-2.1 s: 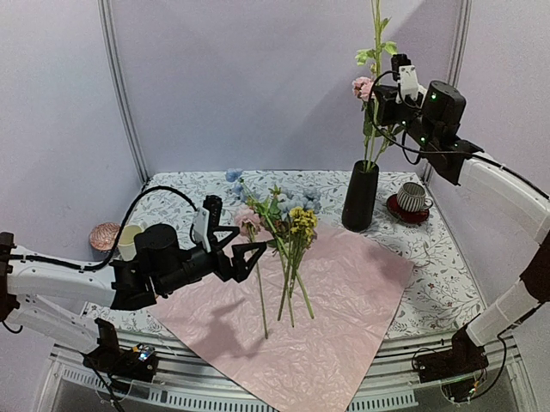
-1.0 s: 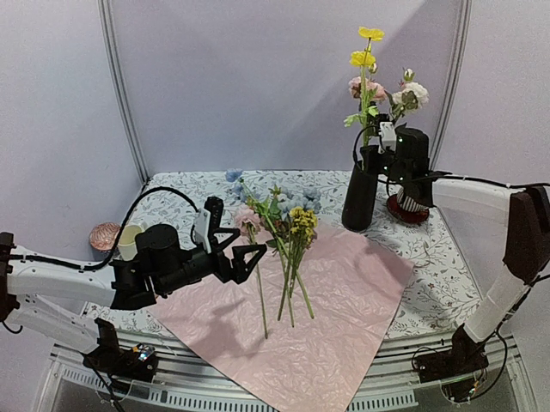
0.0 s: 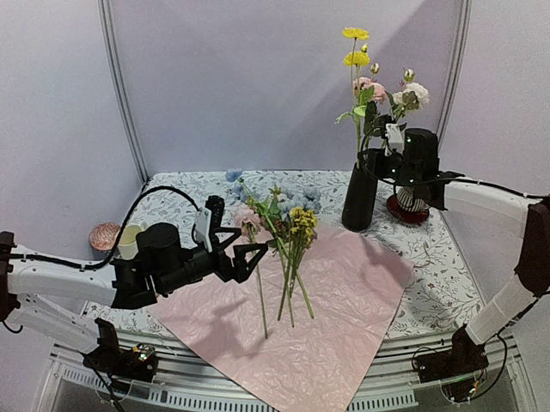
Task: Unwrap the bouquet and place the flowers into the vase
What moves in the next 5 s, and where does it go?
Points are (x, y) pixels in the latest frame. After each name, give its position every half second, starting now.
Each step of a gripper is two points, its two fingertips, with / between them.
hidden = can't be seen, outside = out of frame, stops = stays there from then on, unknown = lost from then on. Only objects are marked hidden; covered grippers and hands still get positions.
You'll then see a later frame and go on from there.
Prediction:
small yellow flower bunch: (298, 242) (298, 242) (298, 242) (298, 242) (298, 242) (298, 242) (298, 242) (300, 241) (305, 237) (308, 243) (309, 247)
robot's left gripper: (240, 231)/(266, 246) (241, 232)/(268, 245) (245, 236)/(272, 237) (246, 241)/(271, 243) (242, 251)/(265, 251) (241, 254)/(263, 254) (245, 259)/(267, 261) (245, 259)/(266, 261) (245, 259)/(267, 262) (252, 261)/(273, 264) (273, 269)/(286, 271)
robot's right gripper: (359, 155)/(373, 154) (355, 159)/(375, 158) (342, 185)/(361, 180) (312, 222)/(329, 217) (290, 258)/(301, 257) (292, 258)/(303, 259) (290, 257)/(303, 258) (289, 251)/(301, 253) (297, 249)/(299, 250) (307, 247)/(311, 248) (309, 257)/(321, 257)

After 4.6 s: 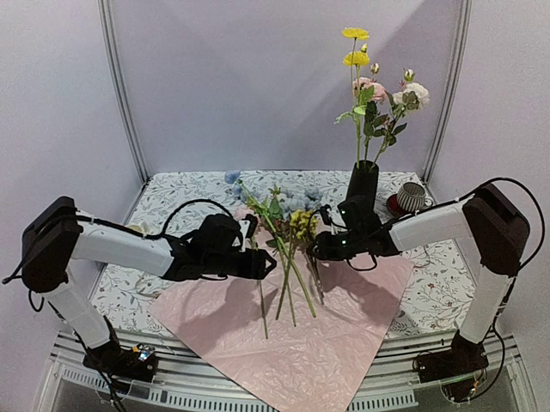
pale blue peony spray: (294, 236) (293, 235) (292, 232) (289, 223) (278, 218) (277, 220) (278, 225) (279, 227) (277, 225) (270, 221) (263, 211)
small yellow flower bunch: (308, 245) (309, 247) (309, 247) (308, 240) (299, 237) (296, 239) (296, 243) (297, 244) (295, 242) (289, 239) (281, 226)
blue poppy stem: (270, 231) (270, 231) (270, 231) (271, 233) (264, 234) (263, 234) (263, 234) (263, 234) (263, 234) (263, 234) (258, 234)
single pink flower stem: (255, 257) (255, 257) (255, 257) (253, 257) (248, 257) (247, 257) stops
leafy rose stem: (281, 245) (281, 245) (281, 244) (280, 241) (273, 241) (272, 241) stops
robot's left gripper: (255, 262)/(275, 264) (277, 272)/(288, 273) (283, 275)/(286, 276) (274, 257)/(276, 258) (263, 255)/(264, 256) (264, 258)/(265, 258) (263, 263)/(264, 263) (265, 264)/(266, 263) (265, 263)/(266, 263) (255, 260)/(256, 260) (240, 245)/(241, 244)
robot's right gripper: (308, 251)/(315, 251) (310, 255)/(322, 255) (312, 255)/(323, 254) (311, 253)/(323, 253) (312, 255)/(324, 254) (308, 252)/(321, 251) (307, 252)/(320, 252) (293, 252)/(306, 252) (291, 253)/(296, 254) (301, 253)/(304, 253) (298, 256)/(302, 257)

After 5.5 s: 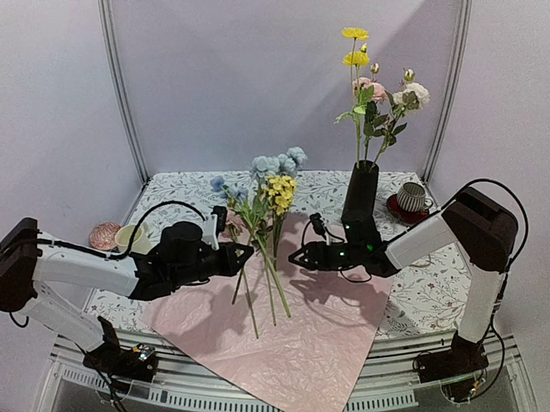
pale blue peony spray: (265, 203) (268, 198) (270, 193) (266, 191) (268, 188) (271, 184) (273, 179) (274, 170) (275, 167) (275, 163) (265, 166)
small yellow flower bunch: (278, 211) (282, 212) (281, 212) (275, 210) (279, 206) (282, 203) (285, 196) (288, 185) (291, 183) (291, 178) (305, 169)
robot's left gripper: (250, 249)/(251, 249) (255, 244)/(256, 244) (254, 243)/(255, 243) (250, 244)/(251, 244) (252, 241)/(253, 241) (255, 238)/(256, 238) (258, 236)/(259, 236) (257, 229)/(257, 229) (257, 229)/(258, 229) (256, 225)/(256, 225) (253, 223)/(254, 223)
robot's right gripper: (290, 259)/(300, 260) (298, 253)/(313, 253) (328, 252)/(346, 254) (325, 251)/(338, 253) (291, 242)/(299, 227) (291, 241)/(301, 222) (290, 242)/(301, 222) (290, 235)/(301, 215) (280, 215)/(289, 197) (277, 204)/(281, 197) (287, 198)/(288, 196)

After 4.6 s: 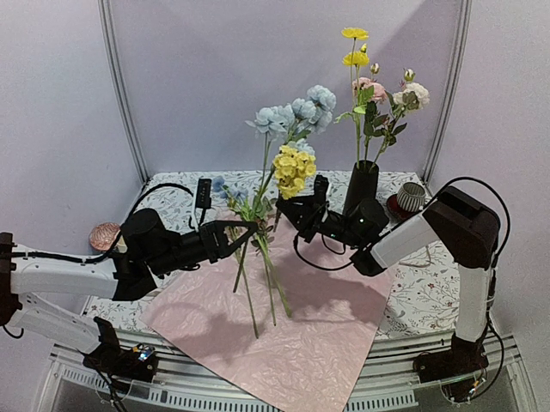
pale blue peony spray: (275, 162) (263, 167) (240, 179) (224, 168) (221, 159) (232, 160) (252, 162) (284, 173) (291, 175) (295, 172) (301, 167)
small yellow flower bunch: (290, 178) (309, 167) (304, 176) (290, 222) (278, 256) (268, 268) stops
robot's left gripper: (256, 225)/(256, 225) (251, 224)/(251, 224) (232, 234)/(232, 233) (209, 218)/(210, 218) (214, 223)/(216, 223) (220, 224)/(221, 224) (233, 226)/(234, 226) (250, 220)/(252, 221) (258, 220)/(259, 220) (264, 226)/(265, 227) (264, 228)/(265, 229)
robot's right gripper: (278, 203)/(279, 200) (290, 193)/(291, 191) (294, 200)/(295, 198) (288, 248)/(289, 247) (285, 273)/(294, 271) (292, 242)/(315, 233) (311, 210)/(332, 201) (290, 223)/(308, 207) (285, 223)/(301, 211) (274, 209)/(279, 210) (273, 201)/(277, 203)

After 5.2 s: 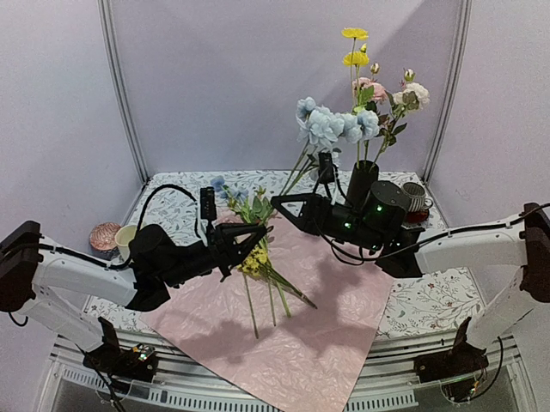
pale blue peony spray: (302, 166) (311, 153) (368, 86) (373, 75) (366, 80) (366, 75) (364, 79) (363, 94) (363, 117) (363, 134) (364, 140)
robot's left gripper: (265, 228)/(265, 229) (256, 223)/(267, 239) (232, 214)/(246, 234) (233, 218)/(247, 238) (231, 218)/(246, 239) (231, 219)/(247, 241) (233, 221)/(249, 243) stops
robot's right gripper: (272, 200)/(274, 202) (279, 202)/(280, 202) (361, 118)/(363, 117) (362, 119)/(364, 118) (362, 120)/(364, 120) (364, 109)/(365, 108) (358, 120)/(360, 119) (355, 135)/(357, 135) (356, 157)/(358, 157) (352, 167)/(362, 165) (351, 168)/(371, 164)

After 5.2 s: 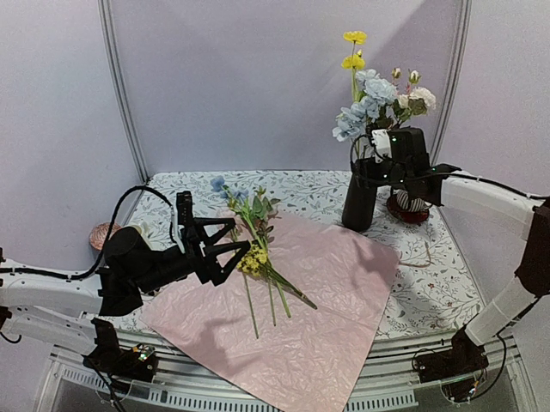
small yellow flower bunch: (266, 270) (266, 270) (266, 270) (266, 270) (266, 270) (267, 268) (275, 250) (282, 251) (290, 259) stops
robot's left gripper: (234, 222)/(249, 244) (230, 228)/(249, 245) (212, 249)/(234, 246) (230, 279)/(248, 274) (228, 278)/(246, 272) (223, 274)/(241, 268) (222, 275)/(240, 269) (224, 282)/(242, 277) (231, 277)/(250, 271) (237, 274)/(253, 269) (238, 273)/(252, 269)
robot's right gripper: (353, 168)/(375, 164) (353, 193)/(381, 188) (334, 215)/(361, 208) (301, 260)/(315, 253) (282, 283)/(291, 276) (286, 290)/(289, 288) (288, 274)/(289, 273) (294, 274)/(302, 272) (295, 263)/(310, 258) (301, 243)/(319, 236) (303, 247)/(320, 239)

